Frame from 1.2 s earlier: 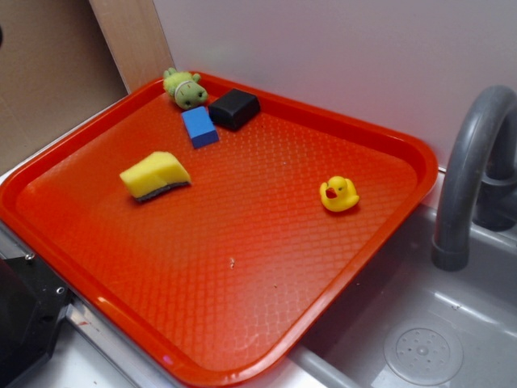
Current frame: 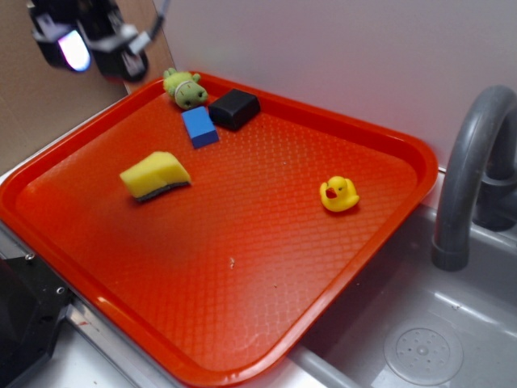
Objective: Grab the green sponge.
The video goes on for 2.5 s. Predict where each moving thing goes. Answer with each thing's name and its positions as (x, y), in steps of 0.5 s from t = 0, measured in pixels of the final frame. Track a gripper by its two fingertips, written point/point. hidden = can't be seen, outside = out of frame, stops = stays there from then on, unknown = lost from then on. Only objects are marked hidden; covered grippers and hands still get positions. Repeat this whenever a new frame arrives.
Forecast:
yellow sponge with dark green pad: (155, 176) (154, 176) (151, 172) (150, 162) (148, 133) (121, 58)
robot's right gripper: (82, 65)/(127, 74) (128, 154)/(165, 180) (137, 166)/(171, 192) (142, 172)/(166, 189) (140, 144)/(161, 157) (110, 60)/(131, 66)

